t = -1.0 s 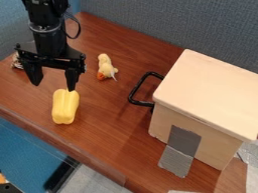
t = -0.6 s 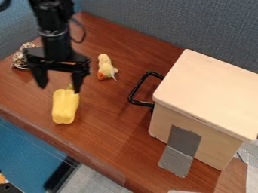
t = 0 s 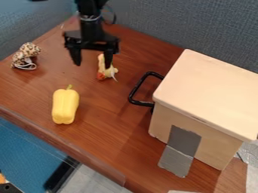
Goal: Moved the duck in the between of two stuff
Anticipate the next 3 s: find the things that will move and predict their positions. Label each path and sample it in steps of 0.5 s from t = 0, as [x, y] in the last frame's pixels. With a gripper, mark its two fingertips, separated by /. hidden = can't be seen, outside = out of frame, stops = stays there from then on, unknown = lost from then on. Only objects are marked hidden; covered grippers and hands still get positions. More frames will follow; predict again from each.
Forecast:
yellow plush duck: [106, 67] [106, 67] [104, 67] [95, 62] [44, 64] [26, 82] [22, 85]
black robot gripper: [78, 66]/[107, 69] [86, 67]/[113, 71] [93, 73]/[114, 76] [86, 69]/[103, 71] [34, 73]/[54, 75] [14, 92]/[36, 93] [6, 86]/[37, 89]

